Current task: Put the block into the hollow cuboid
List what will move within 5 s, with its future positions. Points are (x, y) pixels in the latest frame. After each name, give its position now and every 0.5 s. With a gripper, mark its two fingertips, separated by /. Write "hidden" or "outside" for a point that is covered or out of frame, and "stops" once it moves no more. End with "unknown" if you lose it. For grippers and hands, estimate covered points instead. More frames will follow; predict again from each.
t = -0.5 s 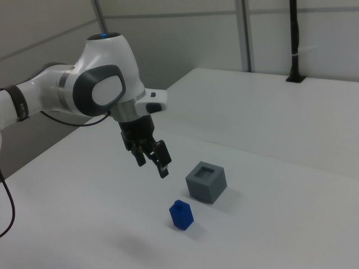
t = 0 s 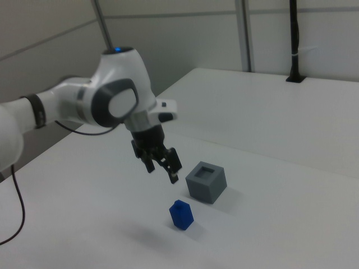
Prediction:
blue block: (182, 215) (182, 215) (182, 215) (184, 207) (187, 187) (195, 166) (199, 164) (201, 165) (200, 166) stops
gripper: (175, 181)/(153, 171) (187, 203)/(164, 195) (191, 216)/(167, 208) (188, 216)/(175, 212) (190, 193)/(178, 189) (198, 164)/(185, 160) (206, 167)/(193, 163) (205, 168)/(193, 164) (203, 167)/(191, 164) (202, 169)/(186, 164) (199, 170)/(177, 162)

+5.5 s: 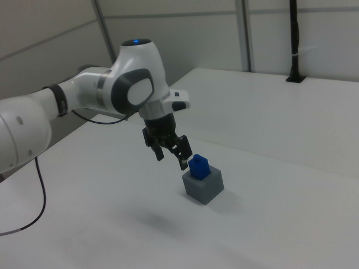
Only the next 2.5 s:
gripper: (185, 168)/(163, 160) (178, 169)/(156, 161) stops

